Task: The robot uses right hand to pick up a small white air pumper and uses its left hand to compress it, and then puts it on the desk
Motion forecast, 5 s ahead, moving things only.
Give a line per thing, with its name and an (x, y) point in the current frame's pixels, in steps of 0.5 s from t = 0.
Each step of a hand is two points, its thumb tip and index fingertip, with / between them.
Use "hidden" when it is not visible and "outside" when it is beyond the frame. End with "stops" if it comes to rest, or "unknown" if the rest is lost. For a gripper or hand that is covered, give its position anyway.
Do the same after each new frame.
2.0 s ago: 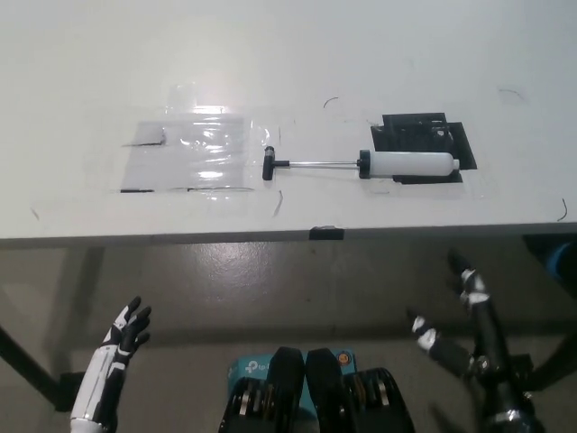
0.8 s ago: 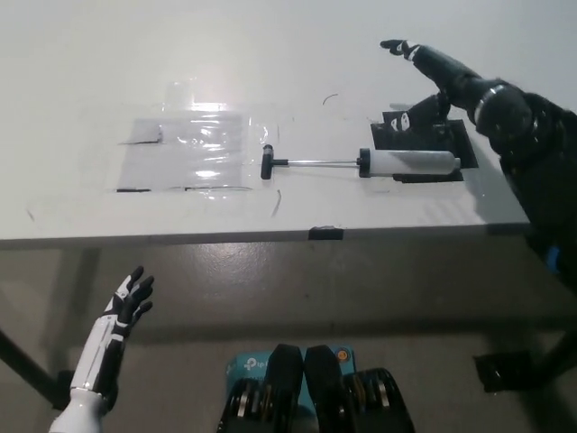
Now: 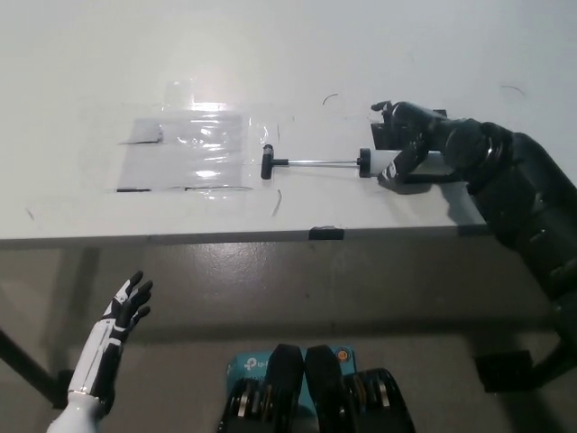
small white air pump with black T-handle: (365, 163) (365, 163) (365, 163) (365, 147) (361, 146) (357, 131) (338, 115) (322, 148) (299, 178) (286, 214) (294, 211)
left robot hand: (127, 303)/(140, 273) (124, 310)/(136, 281) (118, 309)/(130, 278) (102, 297)/(114, 266) (100, 295)/(111, 263) (97, 303)/(112, 270) (79, 289)/(102, 252) (27, 233)/(55, 184) (58, 176)/(86, 115) (120, 179)/(142, 120) (131, 175)/(157, 108)
right robot hand: (380, 179)/(372, 107) (376, 186)/(370, 118) (378, 180)/(372, 123) (380, 168)/(375, 126) (378, 167)/(374, 127) (375, 154)/(381, 113) (354, 140)/(366, 101) (341, 171)/(334, 123) (325, 199)/(308, 144) (314, 236)/(294, 178) (321, 234)/(304, 179)

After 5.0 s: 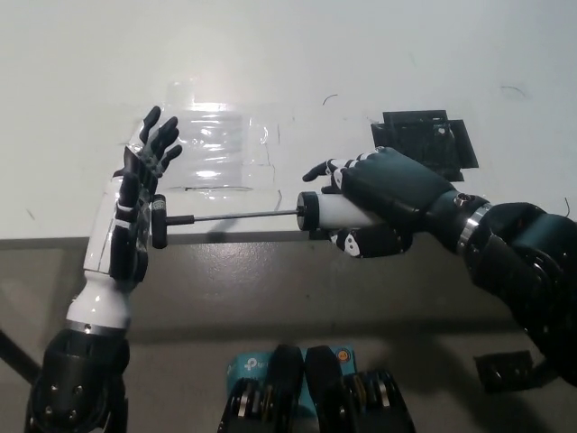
small white air pump with black T-handle: (294, 211) (289, 214) (274, 222) (249, 226) (225, 226) (212, 229) (321, 170) (391, 99) (404, 113) (409, 108) hidden
left robot hand: (131, 175)/(157, 108) (131, 172)/(154, 103) (116, 168)/(139, 99) (111, 168)/(134, 93) (109, 167)/(134, 90) (100, 166)/(124, 90) (0, 170)/(29, 99) (8, 247)/(28, 179) (27, 319)/(60, 250) (44, 343)/(78, 271) (62, 333)/(96, 266)
right robot hand: (321, 234)/(304, 179) (316, 235)/(299, 180) (298, 242)/(281, 193) (253, 245)/(239, 196) (206, 246)/(202, 195) (185, 250)/(179, 198) (303, 197)/(268, 147) (382, 125)/(355, 78) (390, 146)/(377, 97) (371, 150)/(366, 76) (350, 198)/(348, 97)

